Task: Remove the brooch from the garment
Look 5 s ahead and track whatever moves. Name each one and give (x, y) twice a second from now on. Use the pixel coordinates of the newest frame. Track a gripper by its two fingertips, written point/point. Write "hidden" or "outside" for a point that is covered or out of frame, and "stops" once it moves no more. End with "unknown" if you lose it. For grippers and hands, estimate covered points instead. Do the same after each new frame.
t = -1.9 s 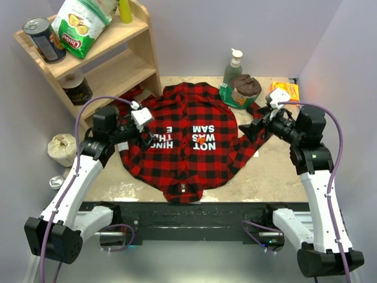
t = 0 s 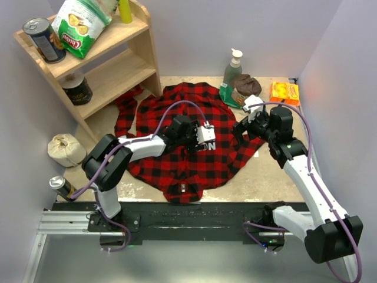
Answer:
left gripper: (199, 151)/(201, 137) (200, 149)/(202, 136) (202, 147)/(203, 137) (202, 145)/(203, 138) (201, 143)/(202, 139) (200, 142)/(201, 139) (199, 140)/(200, 138) stops
right gripper: (240, 145)/(232, 131) (240, 145)/(232, 131) (240, 145)/(232, 131) (242, 145)/(233, 131) (242, 145)/(233, 131) (241, 145)/(232, 131) (237, 146)/(229, 132) (230, 140)/(222, 129) (225, 134)/(218, 127) stops

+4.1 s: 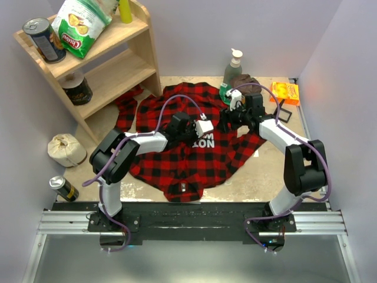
right gripper: (224, 133)/(217, 127) (224, 133)/(217, 127) (223, 135)/(216, 128) (220, 137)/(215, 130) (216, 136)/(211, 129) (212, 135)/(207, 128) (208, 134)/(203, 127) (204, 134)/(201, 129) (206, 136)/(202, 133) stops

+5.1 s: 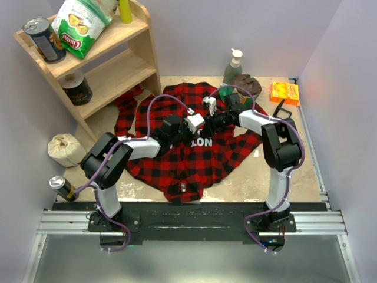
left gripper: (196, 138)/(196, 136) (196, 138)/(196, 136) (196, 139)/(198, 133) (188, 140)/(194, 133) (188, 141)/(193, 134) (188, 143)/(193, 137) (187, 145)/(192, 138) (185, 147)/(191, 140) (183, 147)/(189, 140) (178, 145)/(183, 139) (173, 146)/(180, 140)
right gripper: (204, 137)/(201, 134) (203, 136)/(200, 134) (203, 136)/(200, 134) (202, 136)/(200, 133) (202, 135)/(199, 132) (202, 134)/(200, 131) (207, 137)/(202, 135) (211, 142)/(202, 139) (209, 146)/(197, 138) (204, 143)/(194, 137) (203, 146)/(192, 137)

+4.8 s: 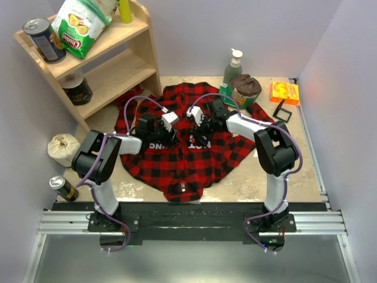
left gripper: (173, 146)/(180, 140) (173, 146)/(179, 140) (173, 146)/(179, 139) (173, 146)/(179, 139) (175, 146)/(182, 139) stops

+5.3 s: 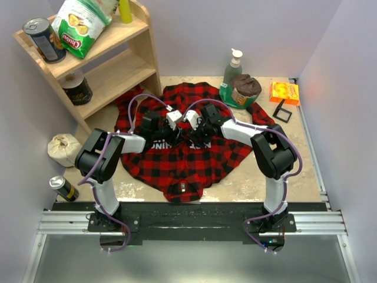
left gripper: (177, 145)/(184, 138) (177, 145)/(184, 138) (177, 144)/(184, 137) (177, 144)/(185, 137) (178, 144)/(186, 137) (180, 145)/(188, 140) (180, 146)/(187, 141) (181, 146)/(186, 142) (184, 146)/(188, 141) (187, 146)/(190, 141) (188, 146)/(190, 141)
right gripper: (201, 148)/(190, 139) (201, 148)/(190, 138) (200, 146)/(190, 137) (200, 146)/(190, 137) (199, 146)/(190, 137) (201, 141)/(194, 134) (200, 140)/(195, 135) (200, 140)/(195, 135) (199, 141)/(195, 137) stops

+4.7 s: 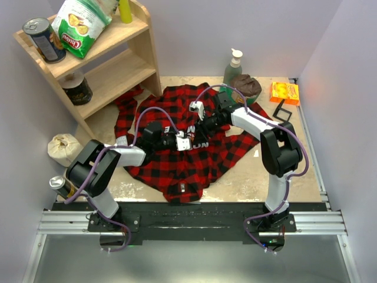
left gripper: (187, 146)/(190, 141) (188, 146)/(190, 141) (188, 146)/(190, 141) (188, 146)/(190, 141) (188, 146)/(189, 141) (188, 140)/(187, 136) (188, 137)/(186, 134) (188, 135)/(186, 132) stops
right gripper: (199, 143)/(194, 139) (198, 144)/(193, 141) (197, 145)/(193, 141) (197, 145)/(192, 141) (196, 144)/(191, 141) (205, 134)/(198, 132) (208, 132)/(201, 129) (210, 132)/(203, 127) (208, 134)/(201, 129) (205, 136)/(198, 131) (204, 136)/(197, 131)

